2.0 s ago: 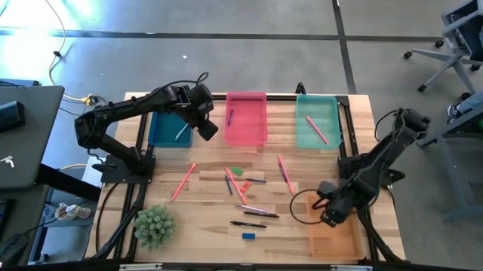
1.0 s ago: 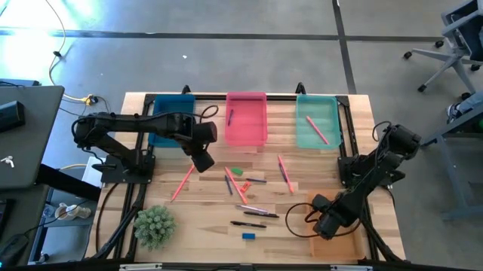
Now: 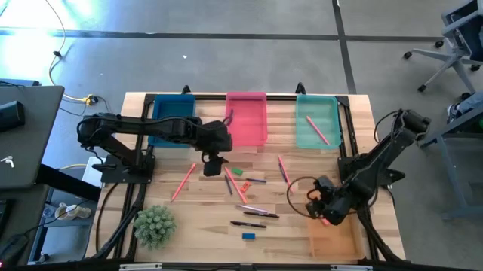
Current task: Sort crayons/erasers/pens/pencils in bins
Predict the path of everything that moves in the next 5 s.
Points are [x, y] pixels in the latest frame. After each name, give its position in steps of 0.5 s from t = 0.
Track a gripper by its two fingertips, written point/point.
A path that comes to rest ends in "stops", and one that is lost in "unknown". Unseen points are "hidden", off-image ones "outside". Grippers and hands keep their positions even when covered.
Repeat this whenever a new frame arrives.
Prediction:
dark gray crayon: [229, 185] [229, 185] hidden hidden hidden hidden hidden hidden hidden [247, 128] [245, 120]
robot's left gripper: [229, 152]/[228, 162] [233, 162]/[231, 171] [232, 174]/[228, 183] [232, 180]/[227, 188] [231, 182]/[226, 190] [229, 183]/[225, 190] [226, 186]/[225, 187] [222, 187]/[222, 187] [229, 168]/[228, 169] [248, 126]/[249, 127] [245, 119]/[245, 119]
robot's right gripper: [311, 207]/[316, 204] [307, 182]/[312, 180] [308, 175]/[313, 172] [308, 175]/[314, 172] [309, 175]/[314, 172] [309, 175]/[314, 172] [309, 175]/[314, 172] [309, 175]/[314, 172] [309, 174]/[314, 172] [307, 170]/[312, 167] [303, 166]/[308, 164]

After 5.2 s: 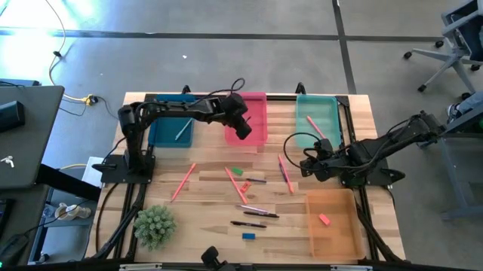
dark gray crayon: [244, 123] hidden hidden [247, 135] [251, 139] stops
pink pencil: [285, 174] [285, 174] [285, 174] [285, 174] [285, 174] [285, 174] [285, 174] [285, 174] [285, 174] [284, 172] [289, 159]
purple crayon: [283, 172] [283, 172] [283, 172] [283, 172] [283, 172] [283, 172] [283, 172] hidden [280, 173] [266, 185] [265, 186]
robot's left gripper: [244, 123]/[245, 123] [243, 126]/[244, 126] [242, 124]/[244, 127] [237, 112]/[240, 115] [229, 99]/[231, 102] [221, 127]/[223, 130] [223, 135]/[225, 138] stops
robot's right gripper: [303, 163]/[308, 162] [291, 157]/[296, 155] [286, 160]/[290, 158] [286, 178]/[291, 176] [288, 187]/[293, 185] [289, 187]/[294, 184] [289, 188]/[294, 185] [289, 192]/[294, 188] [293, 190]/[296, 188] [295, 189]/[296, 188] [292, 178]/[293, 178]

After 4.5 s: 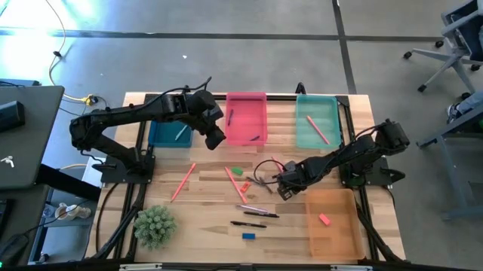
pink pencil: [284, 172] [289, 159] [305, 131] [321, 112] hidden hidden hidden hidden hidden [323, 120] [323, 120]
robot's left gripper: [224, 135]/[225, 138] [223, 135]/[224, 138] [223, 135]/[224, 139] [223, 135]/[224, 139] [223, 135]/[224, 139] [223, 135]/[224, 138] [222, 136]/[224, 139] [212, 137]/[215, 139] [213, 140]/[216, 145] [213, 140]/[217, 148] [231, 144]/[232, 152]
robot's right gripper: [295, 189]/[296, 188] [292, 178]/[293, 178] [303, 147]/[304, 147] [324, 128]/[325, 127] [325, 133]/[326, 133] [327, 134]/[328, 134] [325, 133]/[326, 132] [325, 135]/[325, 135] [324, 134]/[328, 131] [324, 129]/[329, 126] [323, 124]/[329, 122]

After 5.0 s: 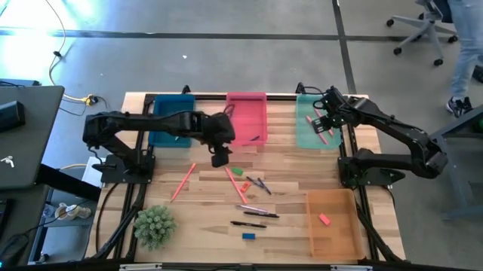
green eraser: [237, 171] [237, 171] [237, 171] hidden hidden hidden hidden hidden hidden hidden [275, 146]
robot's left gripper: [231, 144]/[232, 152] [236, 156]/[236, 165] [238, 166]/[237, 174] [238, 167]/[237, 175] [238, 166]/[237, 174] [237, 170]/[236, 174] [237, 170]/[237, 173] [238, 168]/[238, 170] [252, 160]/[251, 162] [271, 149]/[271, 152] [275, 145]/[275, 148]
robot's right gripper: [323, 124]/[329, 122] [322, 123]/[328, 121] [322, 122]/[328, 121] [322, 122]/[328, 120] [321, 121]/[327, 120] [321, 121]/[327, 120] [321, 122]/[326, 120] [307, 128]/[311, 126] [292, 137]/[295, 136] [289, 142]/[292, 142] [285, 141]/[289, 141]

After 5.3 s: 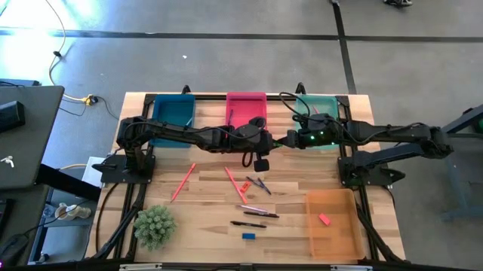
green eraser: [276, 144] [276, 142] [276, 142] [285, 151] [300, 164] [314, 178] [321, 188] hidden hidden hidden hidden
robot's left gripper: [277, 143]/[278, 145] [278, 141]/[278, 144] [277, 141]/[278, 144] [273, 141]/[274, 150] [258, 133]/[259, 142] [237, 134]/[238, 143] [235, 128]/[236, 137] [235, 128]/[236, 137] [229, 126]/[230, 135] [215, 115]/[218, 124] [207, 125]/[211, 133]
robot's right gripper: [277, 141]/[280, 142] [277, 143]/[279, 143] [278, 142]/[278, 142] [287, 149]/[287, 149] [303, 163]/[303, 163] [317, 178]/[317, 177] [326, 192]/[326, 191] [328, 209]/[329, 208] [321, 227]/[321, 227] [320, 235]/[321, 233] [322, 229]/[326, 226]

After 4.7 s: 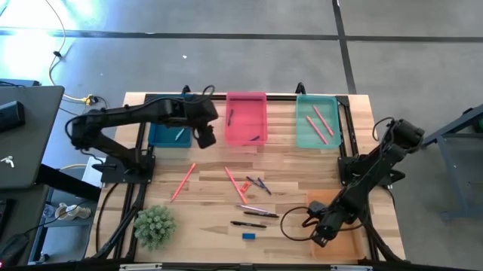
robot's left gripper: [210, 119]/[213, 127] [206, 128]/[209, 135] [201, 134]/[203, 142] [195, 130]/[197, 138] [191, 125]/[194, 133] stops
robot's right gripper: [320, 236]/[323, 232] [317, 221]/[321, 218] [291, 196]/[295, 193] [269, 170]/[272, 167] [272, 172]/[276, 168] [267, 183]/[272, 179] [264, 187]/[268, 183] [265, 191]/[269, 187] [268, 191]/[273, 188] [272, 189]/[272, 189] [274, 186]/[274, 186]

